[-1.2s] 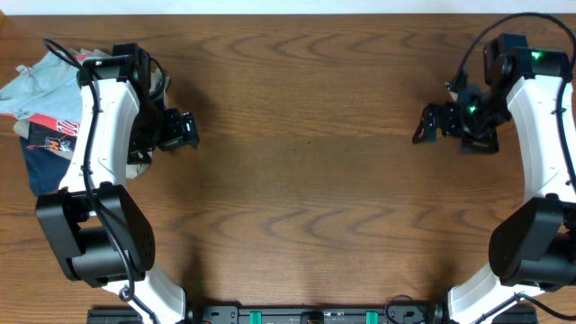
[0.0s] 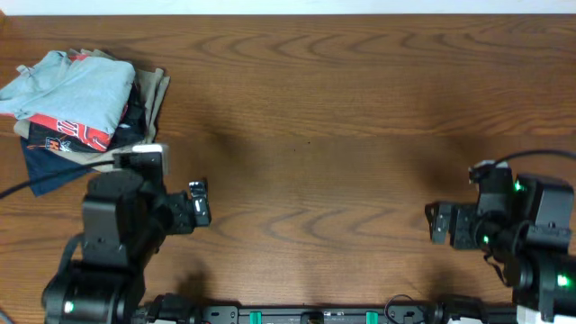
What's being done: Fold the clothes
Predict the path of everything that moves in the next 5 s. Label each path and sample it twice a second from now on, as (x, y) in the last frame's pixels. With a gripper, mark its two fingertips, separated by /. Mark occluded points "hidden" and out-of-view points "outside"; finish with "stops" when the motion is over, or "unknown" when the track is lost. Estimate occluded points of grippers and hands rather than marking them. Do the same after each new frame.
robot's left gripper: (152, 180)/(204, 180) (150, 182)/(203, 182) (150, 182)/(203, 182) (150, 182)/(203, 182) (150, 182)/(203, 182) (150, 182)/(203, 182) (150, 182)/(203, 182) (148, 183)/(201, 183) (133, 221)/(184, 214) (142, 187)/(189, 183) (149, 186)/(195, 183)
robot's right gripper: (428, 207)/(478, 208) (428, 210)/(479, 211) (432, 210)/(487, 204) (430, 183)/(487, 176) (426, 179)/(478, 177) stops

